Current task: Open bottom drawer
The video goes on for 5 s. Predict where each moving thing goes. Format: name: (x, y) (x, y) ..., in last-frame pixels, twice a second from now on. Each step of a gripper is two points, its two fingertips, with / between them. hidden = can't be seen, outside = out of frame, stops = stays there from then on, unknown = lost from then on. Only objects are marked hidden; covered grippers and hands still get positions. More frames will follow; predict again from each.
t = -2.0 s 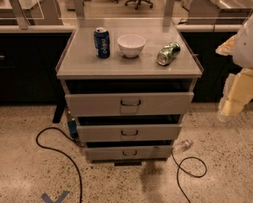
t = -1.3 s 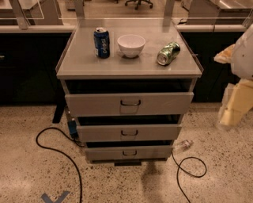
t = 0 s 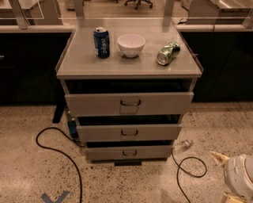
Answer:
robot gripper with yellow fingers: (210, 152)/(221, 201) (205, 154)/(216, 201) (198, 156)/(210, 201) (194, 158)/(207, 201) (193, 161)/(205, 201) (174, 158)/(190, 201) (156, 154)/(174, 201) (161, 147)/(178, 201) (169, 136)/(183, 192) (178, 124)/(190, 177) (182, 118)/(193, 168)

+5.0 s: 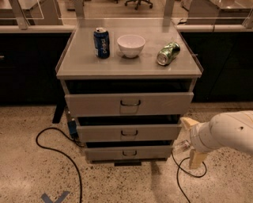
robot gripper with yellow fingers: (182, 118)/(193, 168) (184, 117)/(193, 160) (183, 120)/(192, 162) (186, 132)/(193, 172) (186, 143)/(191, 180) (185, 149)/(191, 186) (183, 162)/(191, 198) (179, 165)/(188, 201) (172, 162)/(183, 197) (165, 159)/(178, 193) (165, 159)/(178, 193)

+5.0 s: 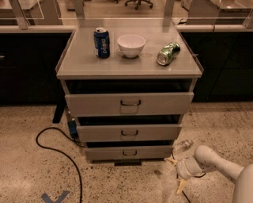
robot gripper with yellow fingers: (165, 159)/(178, 193) (158, 155)/(168, 190) (154, 151)/(163, 185) (154, 146)/(161, 178) (155, 147)/(160, 178) (158, 148)/(160, 177) (160, 149)/(160, 177) (161, 147)/(160, 176) (165, 141)/(161, 172) (161, 143)/(159, 174) (161, 142)/(159, 172)

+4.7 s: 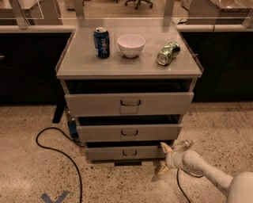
robot gripper with yellow fingers: (161, 143)/(159, 174) (161, 141)/(158, 171) (161, 141)/(158, 171) (161, 141)/(158, 170) (161, 141)/(157, 165) (159, 141)/(155, 165) (158, 141)/(154, 163) (158, 141)/(153, 160) (155, 142)/(151, 154) (154, 143)/(151, 155) (154, 145)/(152, 156)

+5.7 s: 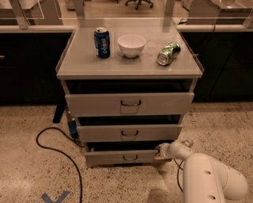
gray drawer with black handle: (129, 156) (129, 157) (130, 156) (130, 158) (130, 160) (130, 162) (130, 162) (130, 164) (130, 167) stops
robot gripper with yellow fingers: (156, 148)/(155, 158) (156, 149)/(155, 159) (156, 148)/(155, 159) (158, 153)/(158, 162) (161, 157)/(160, 165) (162, 160)/(162, 168) (163, 159)/(162, 167) (164, 167)/(163, 173) (165, 182)/(164, 185) stops

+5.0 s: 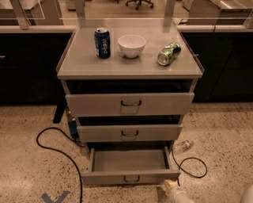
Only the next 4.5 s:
robot gripper with yellow fingers: (165, 181)/(163, 186) (167, 174)/(164, 191) (170, 169)/(166, 195) (169, 160)/(166, 192) (168, 157)/(166, 190) (167, 154)/(168, 187) (167, 152)/(168, 185) (166, 153)/(168, 186) (167, 155)/(168, 187) (168, 157)/(168, 186)

